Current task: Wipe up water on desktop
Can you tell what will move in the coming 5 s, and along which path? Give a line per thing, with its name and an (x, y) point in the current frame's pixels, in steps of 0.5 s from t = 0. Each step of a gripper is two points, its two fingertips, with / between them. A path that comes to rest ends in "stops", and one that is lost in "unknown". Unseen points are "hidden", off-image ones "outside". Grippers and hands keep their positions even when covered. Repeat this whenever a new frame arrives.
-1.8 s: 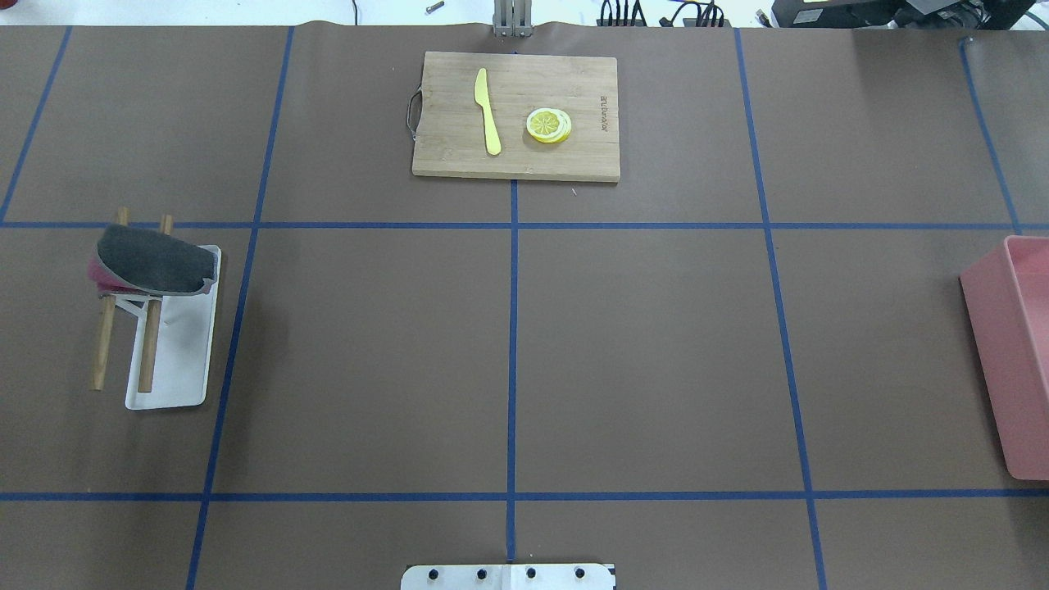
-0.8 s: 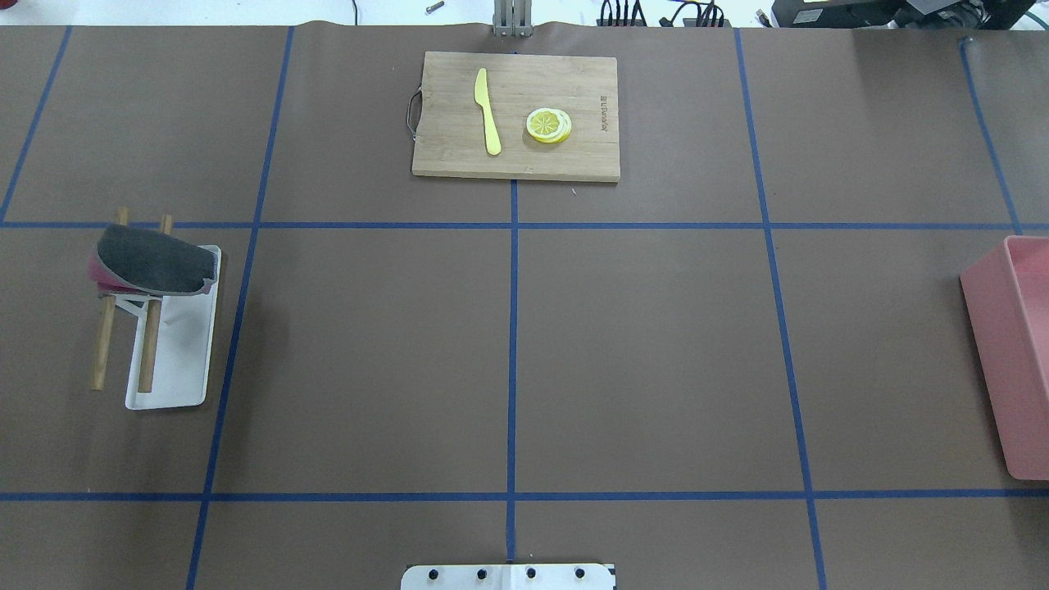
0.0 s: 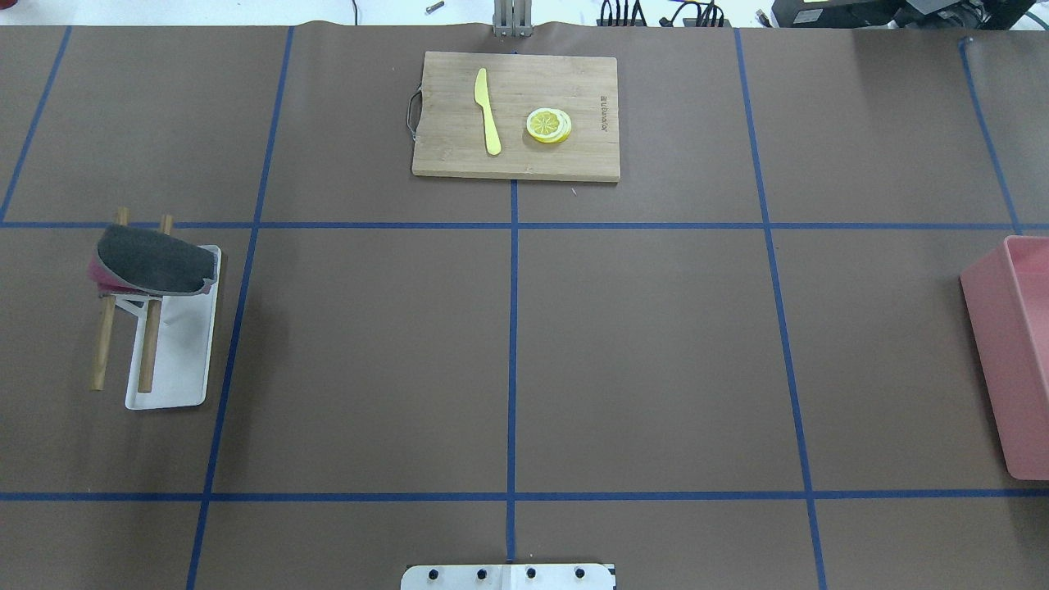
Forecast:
grey and pink cloth: (151, 262) (151, 262) (151, 262) (151, 262) (151, 262) (151, 262) (151, 262) (152, 262) (151, 262) (131, 253) (75, 212)
robot's left gripper: outside outside outside outside outside/(23, 184) (54, 230)/(109, 196) (77, 236)/(129, 204) (97, 243)/(133, 222) (111, 242)/(123, 236) (91, 234)/(95, 231) (15, 178)/(18, 175)

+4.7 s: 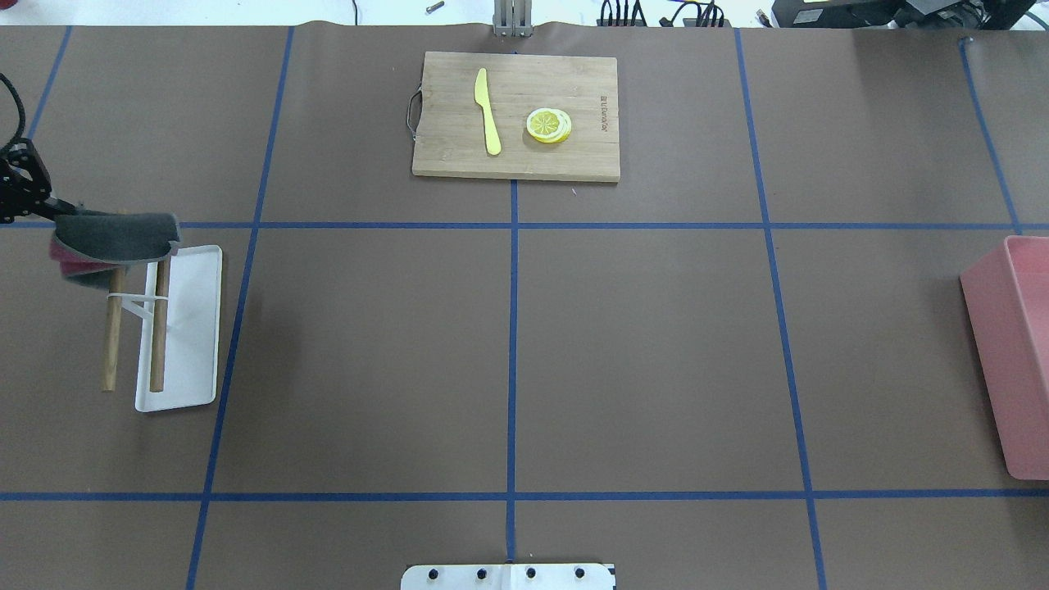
grey and pink cloth: (111, 244) (108, 205) (212, 183) (315, 161) (417, 174) (474, 212) (507, 242) (542, 295) (545, 299) stops
robot's left gripper: (68, 218)/(72, 215) (12, 154)/(14, 151) (109, 83)/(111, 79) (267, 107)/(269, 103) (381, 151)/(383, 147) (440, 187)/(441, 183) (497, 241)/(499, 237) (521, 273)/(523, 270) stops
robot's right gripper: outside outside (992, 177)/(1042, 163) (857, 153)/(901, 123) (707, 189)/(753, 156) (593, 264)/(640, 224) (538, 293)/(589, 249) (534, 294)/(585, 249) (535, 295)/(581, 255) (544, 290)/(571, 267) (554, 280)/(558, 277)

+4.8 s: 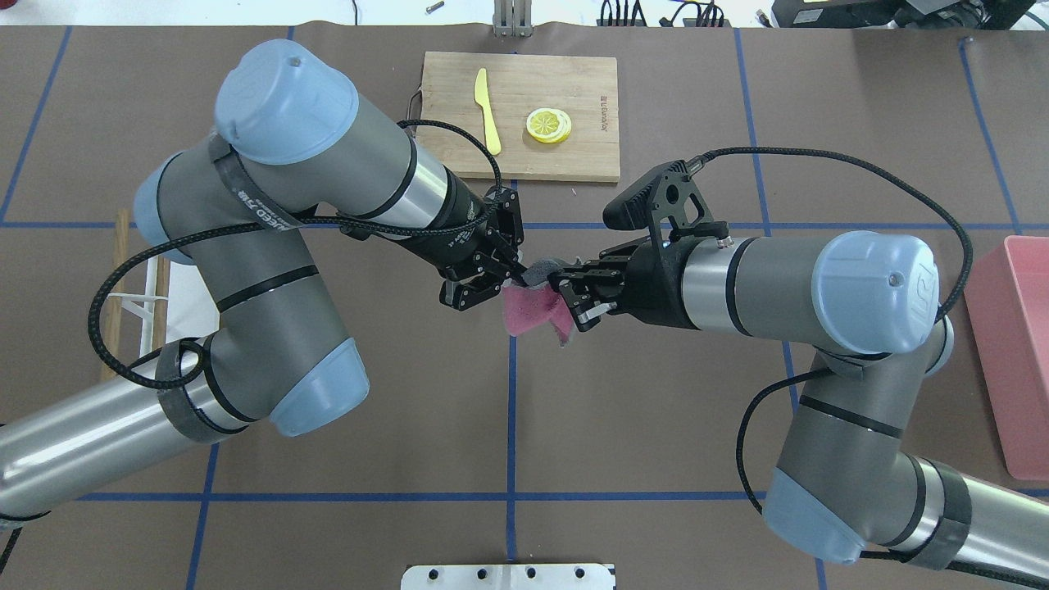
grey and pink cloth: (539, 302) (559, 305) (579, 309) (677, 296) (796, 281) (794, 327) (791, 374) (776, 404) (771, 401) (785, 365) (822, 306)
robot's left gripper: (523, 280)/(525, 276) (520, 282)/(523, 276) (478, 287)/(503, 235) (399, 229)/(438, 159) (257, 165)/(309, 104) (120, 155)/(180, 102) (51, 140)/(114, 89) (40, 135)/(104, 84) stops
robot's right gripper: (552, 282)/(560, 275) (555, 280)/(559, 277) (581, 288)/(584, 285) (690, 270)/(693, 267) (810, 249)/(813, 245) (851, 295)/(853, 292) (792, 348)/(794, 345) (747, 398)/(750, 395) (748, 389)/(751, 386) (793, 315)/(795, 313) (843, 246)/(846, 244)

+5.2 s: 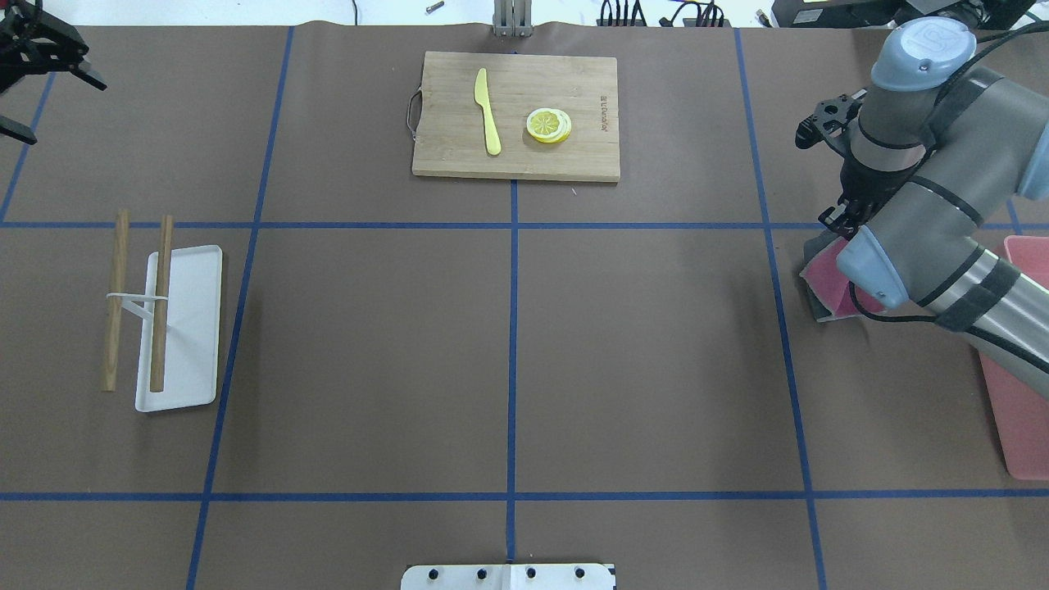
grey and pink cloth: (841, 279) (781, 320) (726, 393) (738, 426) (784, 378) (830, 300) (878, 222) (949, 179) hidden hidden (1044, 352)
robot's left gripper: (34, 135)/(99, 86) (33, 137)/(98, 89) (21, 130)/(86, 84) (17, 127)/(83, 81) (17, 125)/(83, 79) (17, 125)/(83, 79) outside/(45, 77) outside outside outside outside
robot's right gripper: (842, 237)/(845, 235) (764, 279)/(767, 277) (705, 371)/(709, 369) (726, 403)/(730, 402) (789, 340)/(792, 338) (846, 269)/(849, 267) (890, 188)/(893, 186) (1001, 128)/(1006, 126) outside outside outside

